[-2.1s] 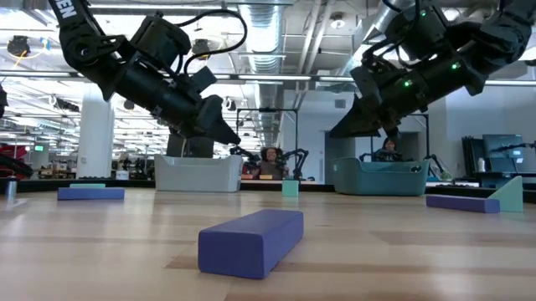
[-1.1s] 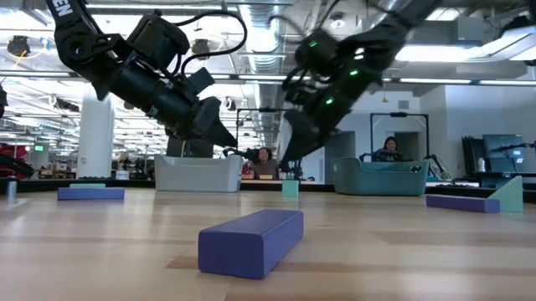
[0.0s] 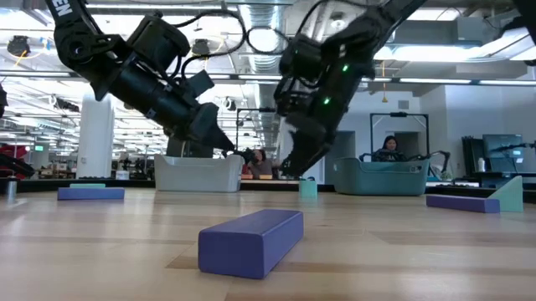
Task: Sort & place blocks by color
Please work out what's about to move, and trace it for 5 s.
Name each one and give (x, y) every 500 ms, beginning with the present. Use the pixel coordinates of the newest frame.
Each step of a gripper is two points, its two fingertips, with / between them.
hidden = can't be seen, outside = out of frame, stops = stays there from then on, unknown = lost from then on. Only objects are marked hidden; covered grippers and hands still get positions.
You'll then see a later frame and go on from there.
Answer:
purple rectangular block: (462, 204) (462, 204) (462, 204) (462, 204) (462, 204) (460, 204) (453, 203) (444, 201) (437, 200) (433, 199) (427, 191)
robot's left gripper: (224, 148)/(234, 150) (232, 147)/(240, 147) (241, 141)/(246, 138) (246, 133)/(251, 129) (249, 125)/(254, 119) (249, 124)/(254, 119) (248, 124)/(254, 120) (252, 114)/(258, 109) (255, 105)/(262, 101) (254, 111)/(260, 107) (274, 84)/(280, 73)
robot's right gripper: (288, 177)/(296, 176) (386, 192)/(391, 191) (462, 175)/(470, 174) (507, 174)/(519, 176) (491, 164)/(506, 168) (491, 207)/(511, 212) (470, 210)/(488, 212) (445, 204)/(463, 206) (437, 202)/(455, 204) (435, 206)/(457, 209) (428, 192)/(435, 192)

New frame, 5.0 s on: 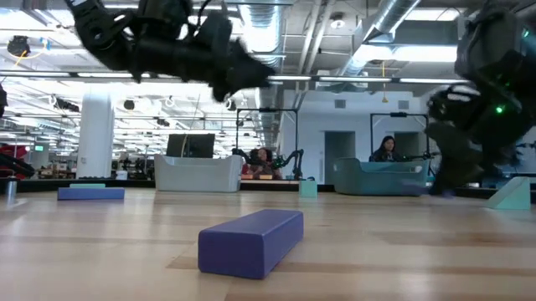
purple rectangular block: (427, 191) (396, 146) (389, 128) (379, 114) (361, 110) (339, 122) (348, 133) (358, 145) hidden hidden hidden
robot's left gripper: (274, 84)/(280, 73) (354, 102)/(362, 83) (360, 125)/(368, 103) (360, 117)/(365, 91) (361, 107)/(362, 105) (338, 116)/(339, 115) (352, 132)/(354, 131) (356, 145)/(359, 144) (347, 138)/(355, 137) (290, 96)/(294, 95) (199, 97)/(200, 94)
robot's right gripper: (428, 192)/(435, 192) (402, 145)/(405, 142) (403, 134)/(406, 130) (377, 112)/(379, 105) (377, 110)/(379, 103) (371, 103)/(382, 95) (378, 98)/(388, 93) (387, 109)/(398, 104) (384, 116)/(396, 114) (329, 129)/(338, 132) (213, 101)/(221, 110)

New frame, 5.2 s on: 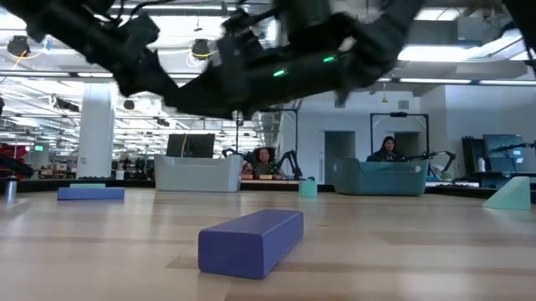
purple rectangular block: (90, 193) (102, 194) (113, 194) (125, 195) (131, 196) (137, 197) (163, 188) (219, 166) (275, 143) (311, 127) (317, 122)
robot's left gripper: (179, 99)/(182, 96) (152, 126)/(159, 124) (152, 126)/(159, 124) (150, 127)/(157, 126) (151, 128)/(157, 128) (153, 126)/(159, 126) (155, 125)/(160, 124) (155, 124)/(159, 123) (173, 112)/(177, 109) (251, 104)/(255, 90) (304, 120)/(308, 102)
robot's right gripper: (165, 104)/(179, 110) (101, 164)/(117, 162) (107, 194)/(107, 194) (146, 208)/(146, 208) (155, 189)/(162, 188) (161, 193)/(169, 192) (165, 211)/(171, 208) (187, 207)/(191, 204) (275, 165)/(279, 165) (320, 129)/(324, 124) (327, 131)/(330, 125)

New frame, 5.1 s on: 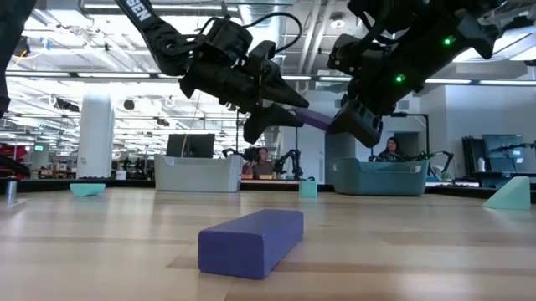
purple rectangular block: (318, 120) (319, 117) (317, 111) (338, 133) hidden hidden hidden hidden hidden hidden hidden
robot's left gripper: (304, 123)/(308, 106) (309, 112)/(310, 108) (308, 105)/(308, 104) (335, 124)/(336, 123) (333, 139)/(339, 136) (324, 120)/(329, 117) (262, 105)/(263, 103) (260, 80)/(258, 76) (259, 82)/(262, 78) (260, 79)/(262, 75) (258, 84)/(261, 83)
robot's right gripper: (329, 130)/(332, 124) (330, 127)/(333, 120) (331, 101)/(346, 81) (368, 55)/(389, 51) (381, 64)/(402, 63) (401, 90)/(421, 88) (476, 113)/(467, 135) outside outside outside outside

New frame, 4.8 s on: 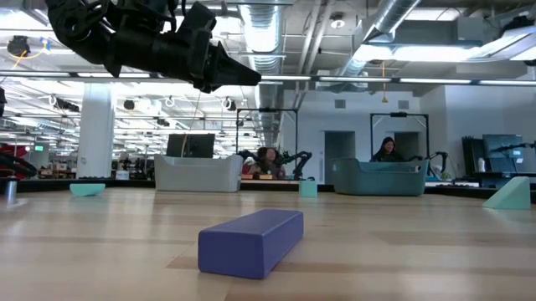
purple rectangular block: hidden hidden (426, 143) (403, 127) (378, 120) (353, 112) (344, 111) (340, 112) (336, 119) (342, 132) hidden
robot's left gripper: (259, 82)/(262, 79) (257, 85)/(260, 85) (247, 109)/(253, 105) (254, 98)/(259, 89) (269, 103)/(276, 88) (322, 100)/(329, 77) (332, 118)/(341, 100) (336, 109)/(337, 107) (321, 103)/(322, 102) (335, 120)/(337, 119) (339, 144)/(342, 142)
robot's right gripper: outside (509, 208)/(502, 197) (404, 139)/(406, 129) (388, 129)/(392, 125) (347, 114)/(350, 109) (342, 114)/(345, 109) (342, 114)/(345, 109) (342, 114)/(346, 108) (365, 79)/(381, 73) (373, 66)/(389, 66) (376, 66)/(392, 66)

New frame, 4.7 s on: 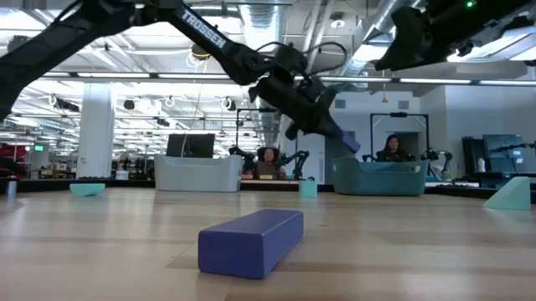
robot's left gripper: (340, 135)/(342, 134) (338, 144)/(344, 141) (323, 124)/(331, 122) (270, 104)/(273, 101) (238, 124)/(241, 122) (231, 139)/(232, 138) (230, 140)/(230, 140) (232, 129)/(231, 125) (235, 121)/(233, 119) (222, 140)/(221, 138) (222, 137)/(221, 136)
robot's right gripper: (375, 64)/(391, 65) (379, 69)/(394, 69) (395, 99)/(411, 98) (363, 136)/(375, 139) (316, 141)/(328, 148) (301, 178)/(308, 177) (287, 155)/(282, 162) (271, 164)/(231, 161) (304, 237)/(254, 216) (306, 237)/(290, 232) (325, 209)/(308, 207)

